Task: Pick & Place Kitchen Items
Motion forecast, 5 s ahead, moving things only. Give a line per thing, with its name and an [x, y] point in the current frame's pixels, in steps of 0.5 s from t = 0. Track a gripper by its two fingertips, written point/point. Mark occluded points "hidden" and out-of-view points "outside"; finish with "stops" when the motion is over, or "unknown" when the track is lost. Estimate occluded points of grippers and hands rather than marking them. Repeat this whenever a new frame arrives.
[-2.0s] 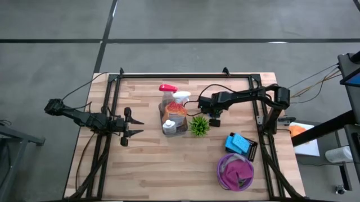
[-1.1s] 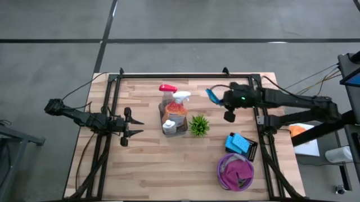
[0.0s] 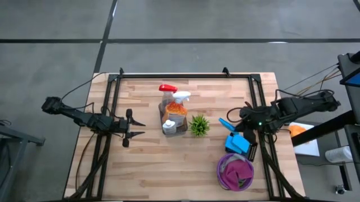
blue sponge: [227, 125] [238, 131] [243, 136] [242, 141] [240, 145] [243, 147] [247, 149] [248, 149] [244, 149] [246, 147] [246, 146]
robot's right gripper: [232, 131]/[232, 131] [244, 136]/[244, 136] [251, 140]/[251, 140] [249, 148]/[249, 148] [248, 151]/[248, 150] [252, 155]/[250, 148] [257, 161]/[253, 150] [254, 162]/[250, 151] [245, 165]/[243, 153] [246, 164]/[244, 152] [236, 156]/[238, 143]

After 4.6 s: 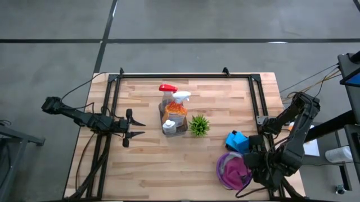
robot's left gripper: [145, 126]/[145, 132] [145, 126]/[145, 132] [145, 129]/[144, 135] [143, 132]/[141, 139] [138, 129]/[136, 136] [140, 128]/[139, 134] [141, 127]/[139, 133] [142, 121]/[141, 127] [143, 116]/[142, 123] stops
robot's right gripper: [246, 164]/[244, 151] [232, 157]/[234, 144] [214, 178]/[212, 164] [228, 155]/[225, 141] [247, 154]/[239, 142] [249, 153]/[241, 142] [241, 149]/[235, 138] [228, 125]/[227, 114] [228, 114]/[228, 104] [226, 115]/[225, 106] [229, 111]/[229, 102]

